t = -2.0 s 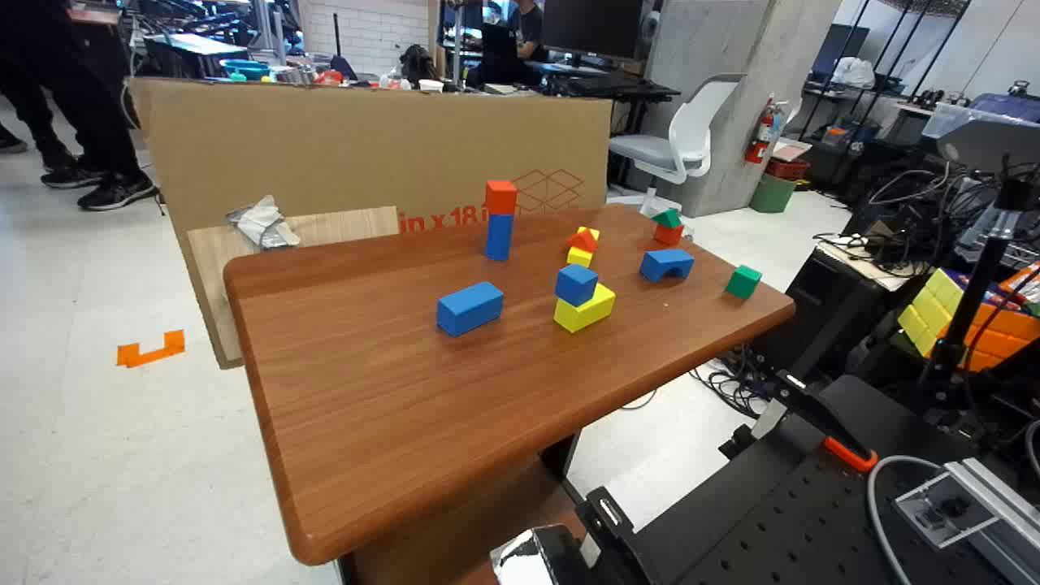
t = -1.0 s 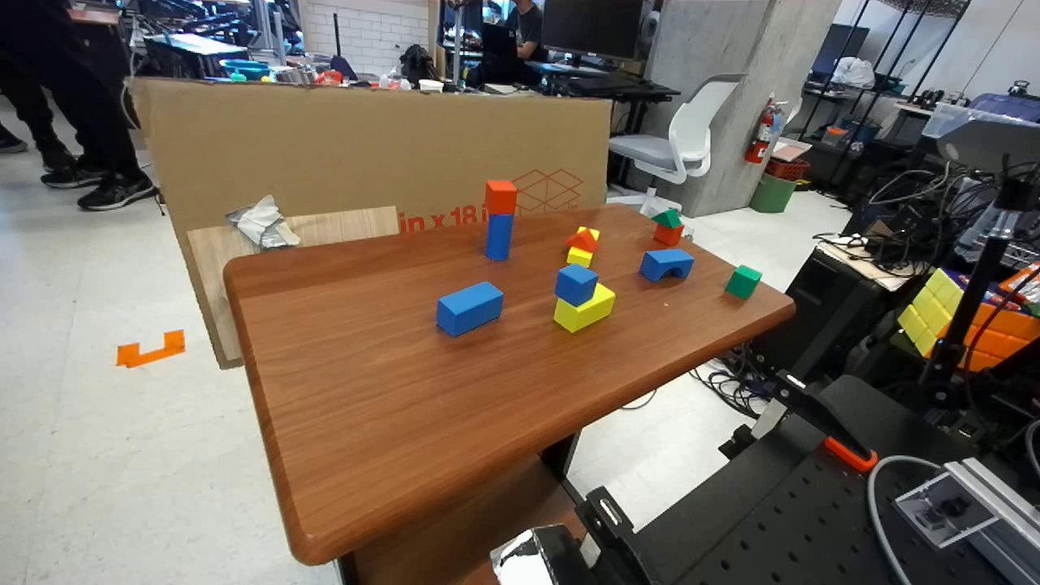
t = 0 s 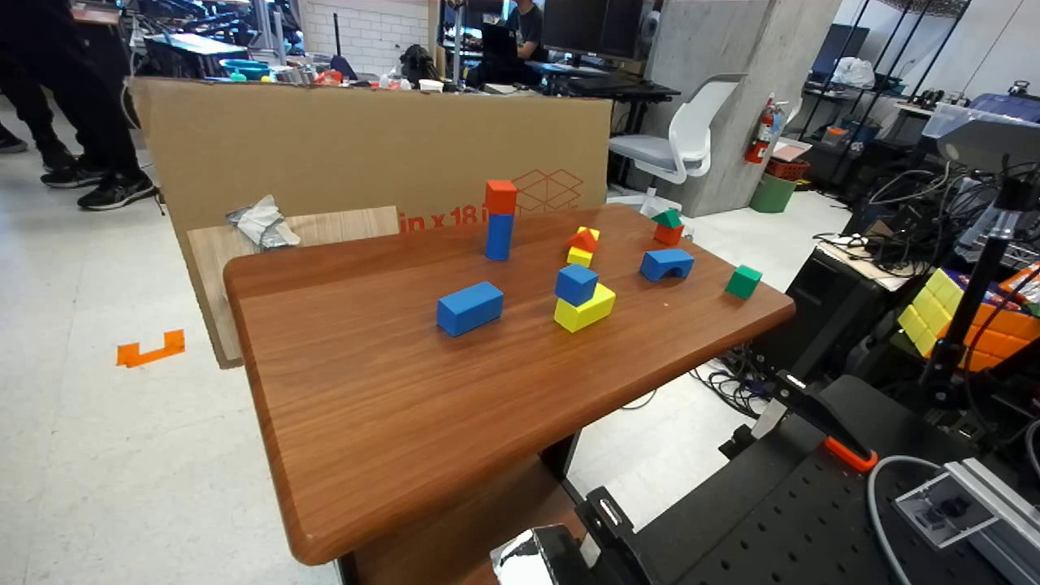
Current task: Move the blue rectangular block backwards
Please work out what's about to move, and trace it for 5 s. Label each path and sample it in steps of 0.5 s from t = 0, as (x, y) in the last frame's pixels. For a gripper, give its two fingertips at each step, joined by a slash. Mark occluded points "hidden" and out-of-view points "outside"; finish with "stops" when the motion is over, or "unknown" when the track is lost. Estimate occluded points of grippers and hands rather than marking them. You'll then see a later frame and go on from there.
blue rectangular block: (470, 309) (470, 309) (470, 309) (470, 309) (470, 309) (470, 309) (470, 309) (457, 299) (431, 278) (404, 257) (387, 254)
gripper: (616, 47)/(497, 15) (581, 169)/(502, 174) (576, 248)/(511, 273) (561, 271)/(501, 304) (538, 278)/(476, 312) (522, 282)/(459, 315) (514, 284)/(452, 318) (509, 286)/(465, 313) (494, 279)/(450, 303) (441, 230)/(388, 246) (414, 260)/(357, 274)

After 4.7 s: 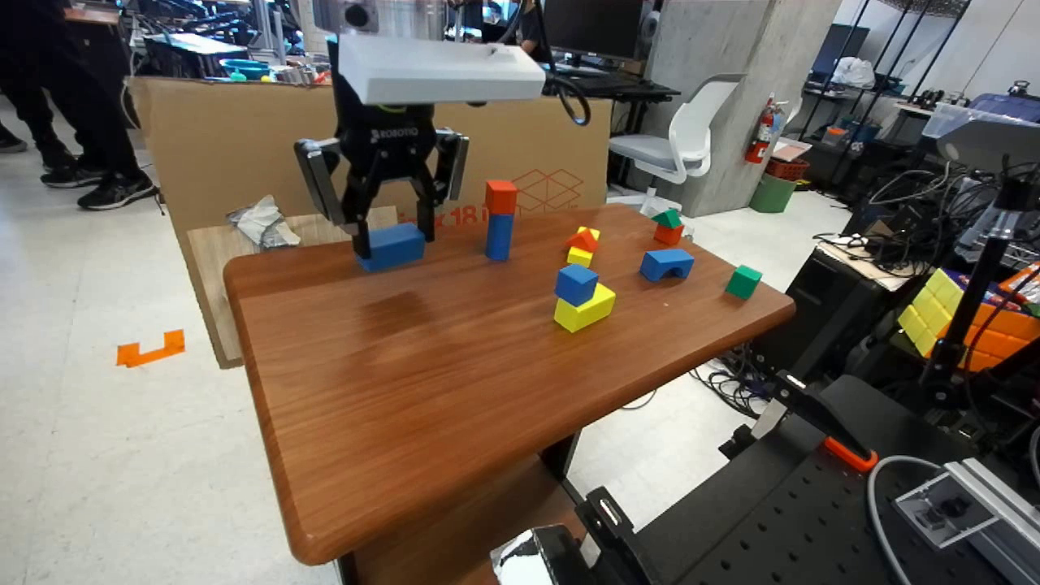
blue rectangular block: (392, 247) (383, 261) (375, 274) stops
gripper: (423, 238)/(367, 254) (410, 267)/(352, 280) (415, 248)/(329, 263) (430, 181)/(332, 181) (541, 182)/(454, 181) (616, 252)/(535, 262) (649, 267)/(577, 290) (639, 266)/(579, 293) (628, 267)/(571, 296) (614, 271)/(558, 300) (596, 279)/(558, 303)

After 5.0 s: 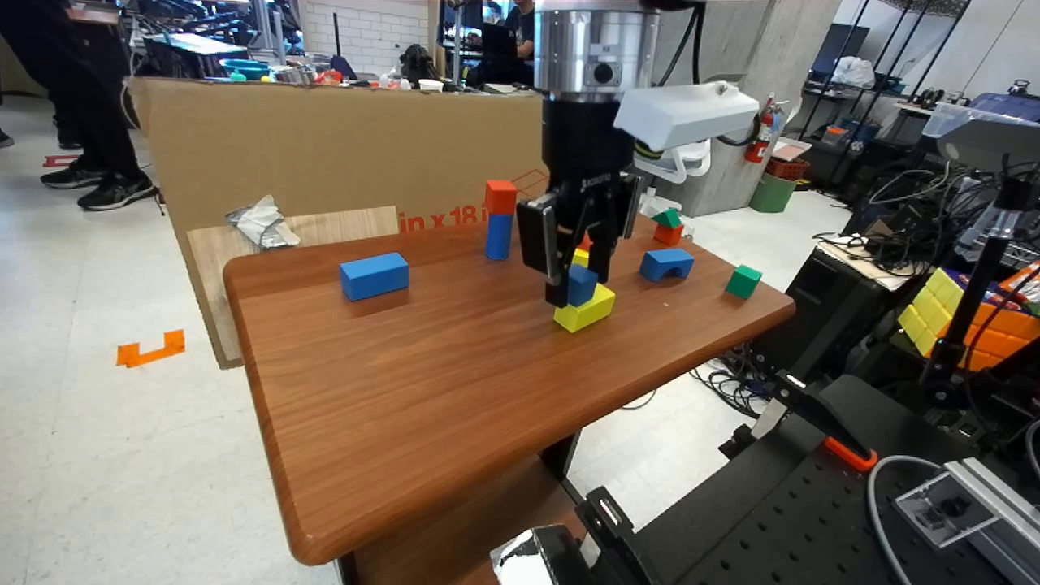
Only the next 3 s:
blue cube: (577, 284) (526, 262) (473, 242) (415, 248) (426, 291) (426, 310) (425, 312)
gripper: (596, 279)/(558, 303) (559, 272)/(539, 283) (480, 240)/(452, 247) (427, 248)/(394, 254) (441, 292)/(410, 300) (442, 312)/(412, 321) (455, 287)/(385, 304)

